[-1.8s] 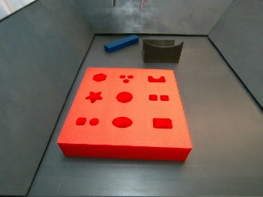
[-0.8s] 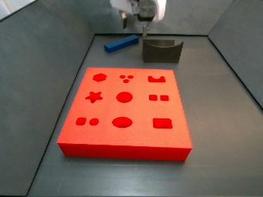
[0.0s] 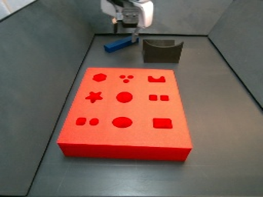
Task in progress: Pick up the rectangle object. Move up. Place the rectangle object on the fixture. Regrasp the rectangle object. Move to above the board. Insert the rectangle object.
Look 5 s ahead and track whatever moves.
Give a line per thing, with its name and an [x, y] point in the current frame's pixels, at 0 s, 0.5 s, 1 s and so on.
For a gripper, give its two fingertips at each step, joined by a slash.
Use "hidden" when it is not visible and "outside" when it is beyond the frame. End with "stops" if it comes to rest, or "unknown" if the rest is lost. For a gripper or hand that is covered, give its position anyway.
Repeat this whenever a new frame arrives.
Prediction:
blue rectangular block: [121, 44] [121, 44] [121, 44] [118, 43] [118, 43] [118, 42] [118, 35] [118, 27] [118, 16] [117, 4] hidden
gripper: [134, 41]/[117, 34] [133, 43]/[117, 36] [127, 45]/[113, 38] [122, 47]/[113, 43] [121, 47]/[114, 44] [120, 47]/[114, 43] [121, 44]/[114, 41] [121, 32]/[114, 29] [121, 20]/[114, 18] [120, 3]/[113, 1] outside

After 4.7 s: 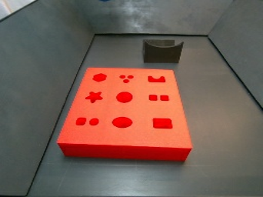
blue rectangular block: [117, 0] hidden hidden hidden hidden hidden [165, 13] [164, 31] [164, 39] [164, 42] [164, 42]
gripper: outside outside outside outside [167, 4]/[154, 5] [175, 5]/[162, 6] [172, 17]/[160, 17] [170, 38]/[159, 38] [171, 40]/[160, 40] [180, 35]/[154, 33] [185, 12]/[157, 11]

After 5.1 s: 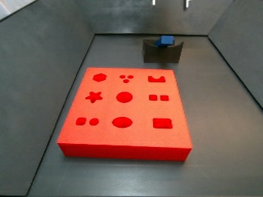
gripper: [185, 9]/[157, 7] outside outside outside outside outside outside outside [183, 18]/[155, 18] [180, 38]/[154, 38] [171, 47]/[160, 48]

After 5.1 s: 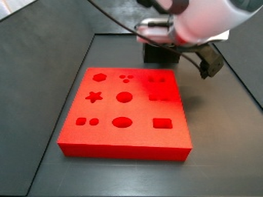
blue rectangular block: hidden [166, 19] [168, 1] hidden hidden hidden [127, 0] [126, 0] [127, 0] [136, 16] [155, 46]
gripper: [172, 45]/[160, 45] [176, 24]/[164, 23] outside outside outside outside outside outside outside outside [171, 41]/[143, 41]

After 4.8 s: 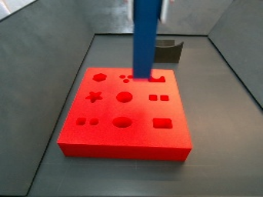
blue rectangular block: [145, 33] [167, 64] [178, 79] [175, 80] [171, 80] [169, 79] [172, 79] [176, 78] [177, 80] [175, 84] [172, 87]
gripper: [161, 19]/[134, 19] [183, 63]/[156, 62] [195, 78]/[168, 77] [193, 71]/[164, 71] [188, 77]/[160, 77] [184, 77]/[157, 77] [185, 76]/[159, 76] [193, 75]/[167, 75] [192, 76]/[166, 76] [190, 81]/[164, 81] [187, 83]/[161, 83]

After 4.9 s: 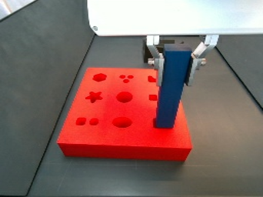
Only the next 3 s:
blue rectangular block: [173, 86] [168, 91] [160, 93] [153, 95] [139, 102] [142, 98] [148, 97]
red board with shaped holes: [125, 111] [125, 111] [122, 111] [120, 110] [110, 114] [110, 110] [113, 108]
gripper: [187, 83]/[162, 83] [182, 88]/[157, 88] [171, 97]/[145, 98] [166, 91]/[143, 92] [151, 105]/[126, 105] [154, 96]/[131, 98] [160, 93]/[138, 95]

